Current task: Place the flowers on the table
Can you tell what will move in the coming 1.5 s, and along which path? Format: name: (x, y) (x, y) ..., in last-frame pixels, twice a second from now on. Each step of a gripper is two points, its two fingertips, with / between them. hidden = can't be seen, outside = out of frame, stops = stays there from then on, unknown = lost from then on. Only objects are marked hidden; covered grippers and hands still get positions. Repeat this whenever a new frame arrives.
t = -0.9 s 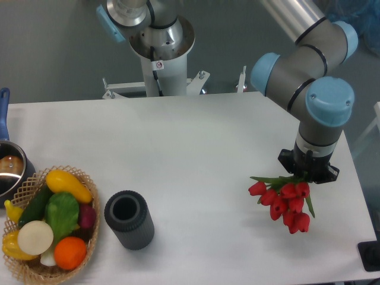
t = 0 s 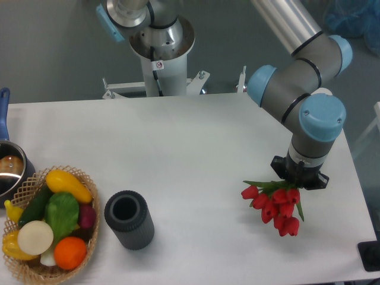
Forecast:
red tulip bouquet: (275, 204) (270, 206) (267, 208) (267, 208)
robot gripper: (292, 182)/(299, 184) (285, 183)/(296, 186) (270, 181)/(301, 195) (278, 174)/(316, 188)

